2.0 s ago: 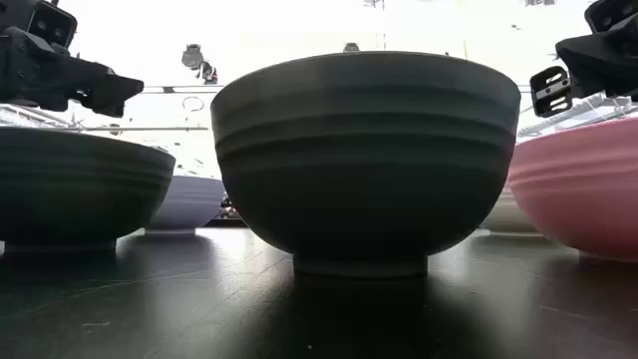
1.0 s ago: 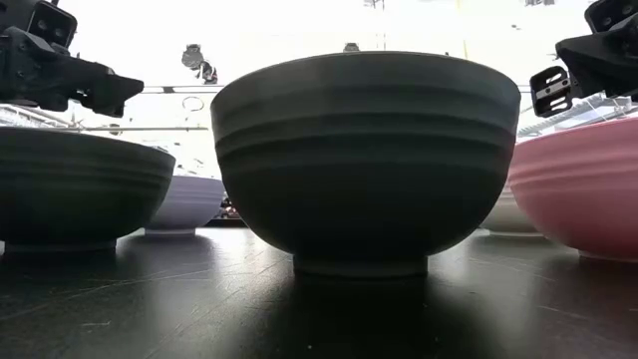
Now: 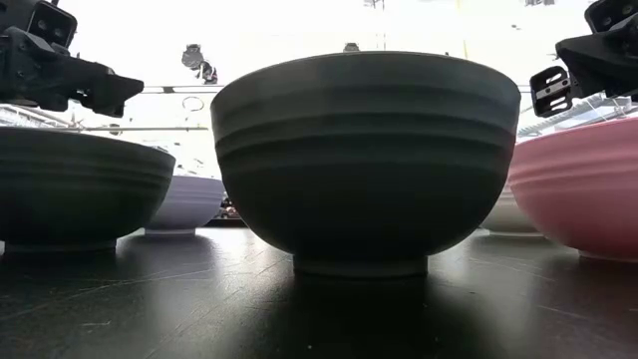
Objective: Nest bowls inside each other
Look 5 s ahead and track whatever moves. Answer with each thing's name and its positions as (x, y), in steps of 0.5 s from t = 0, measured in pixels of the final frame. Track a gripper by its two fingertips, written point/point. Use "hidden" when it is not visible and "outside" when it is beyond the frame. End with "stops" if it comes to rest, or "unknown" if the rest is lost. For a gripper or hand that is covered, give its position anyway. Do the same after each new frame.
left gripper: (110, 70)/(144, 86) (110, 70)/(144, 86) (110, 70)/(144, 86) (110, 70)/(144, 86) (110, 70)/(144, 86) (110, 69)/(144, 86) (109, 68)/(144, 86) (109, 67)/(144, 86) (110, 55)/(145, 75) (116, 43)/(148, 64) (128, 57)/(153, 74)
right gripper: (556, 46)/(560, 54) (556, 46)/(560, 54) (556, 46)/(560, 54) (556, 46)/(560, 54) (556, 46)/(560, 54) (557, 40)/(560, 48) (558, 25)/(558, 33) (560, 10)/(557, 18) (547, 8)/(544, 16) (524, 34)/(522, 45) (513, 69)/(515, 89)

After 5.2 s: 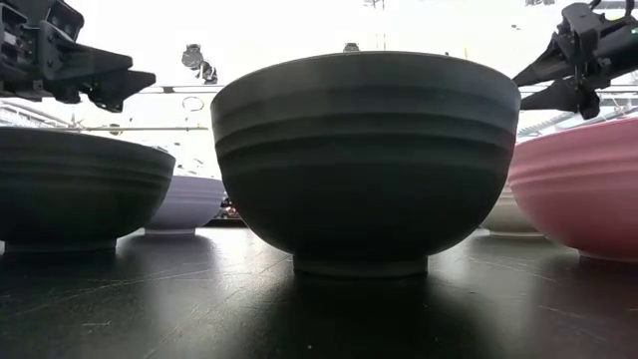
beige bowl: (516, 204) (516, 204) (516, 204) (516, 204) (516, 204) (516, 204) (512, 204) (502, 204) (480, 201) hidden (435, 34)
left gripper: (133, 62)/(155, 78) (129, 61)/(155, 78) (128, 68)/(154, 83) (128, 71)/(154, 86) (125, 69)/(152, 84) (122, 67)/(151, 82) stops
right gripper: (508, 83)/(511, 107) (513, 117)/(529, 129) (526, 152)/(545, 159) (526, 172)/(548, 177) (518, 182)/(541, 185) (515, 188)/(536, 191) (517, 192)/(529, 194) (515, 192)/(519, 193) (490, 176)/(494, 178) (455, 111)/(459, 115) (454, 39)/(458, 42)

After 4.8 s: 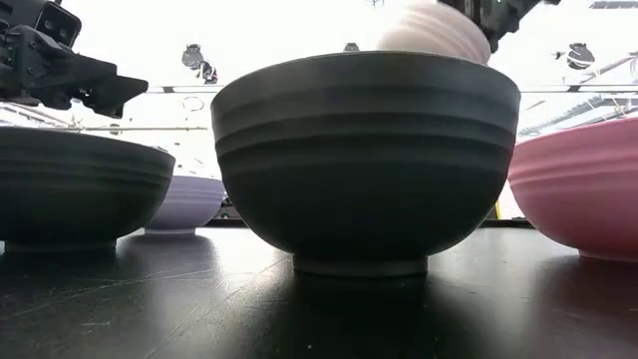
beige bowl: (433, 49) (438, 12) (425, 21) (387, 70) hidden hidden hidden hidden hidden hidden hidden
right gripper: (455, 59)/(459, 63) (454, 10)/(458, 10) (437, 15)/(441, 19) (389, 82)/(393, 86) (370, 126)/(374, 129) (368, 146)/(372, 149) (365, 167)/(369, 169) (363, 185)/(367, 187) (358, 188)/(364, 190) (354, 182)/(366, 184) (352, 174)/(367, 176)

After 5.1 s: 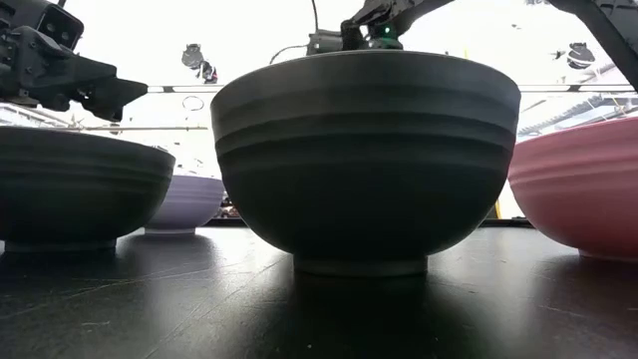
left gripper: (117, 70)/(148, 88) (117, 70)/(148, 88) (117, 70)/(148, 88) (117, 70)/(148, 88) (117, 70)/(148, 88) (116, 70)/(148, 88) (114, 69)/(147, 87) (112, 68)/(146, 86) (111, 67)/(145, 86) (105, 41)/(143, 62) (108, 40)/(144, 61)
right gripper: (352, 173)/(367, 175) (349, 164)/(364, 166) (351, 173)/(366, 175) (351, 173)/(366, 175) (341, 151)/(359, 154) (342, 167)/(360, 170) (348, 136)/(366, 141) (353, 105)/(373, 112) (359, 74)/(379, 83) (451, 79)/(466, 92) (486, 96)/(499, 108)

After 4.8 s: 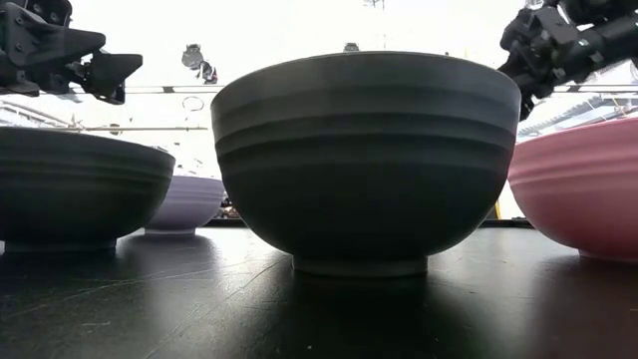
left gripper: (106, 39)/(143, 60) (112, 43)/(146, 62) (127, 56)/(153, 72) (141, 67)/(158, 82) (153, 82)/(157, 98) (180, 109)/(181, 124) (194, 134)/(192, 150) (177, 163)/(175, 174) (168, 180)/(167, 187) stops
right gripper: (482, 89)/(495, 102) (492, 107)/(505, 119) (489, 106)/(501, 118) (485, 105)/(497, 118) (485, 105)/(497, 118) (485, 106)/(497, 119) (484, 111)/(496, 125) (482, 119)/(495, 133) stops

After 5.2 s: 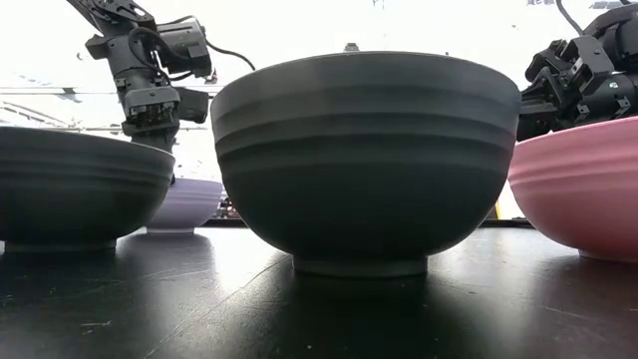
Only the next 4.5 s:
lavender bowl: (169, 204) (185, 199) (227, 156) hidden hidden hidden hidden hidden hidden hidden
left gripper: (171, 183)/(168, 186) (189, 178)/(185, 179) (223, 130)/(219, 131) (275, 90)/(271, 92) (307, 82)/(303, 85) (316, 84)/(311, 87) (316, 86)/(311, 89) (314, 111)/(307, 115) outside outside

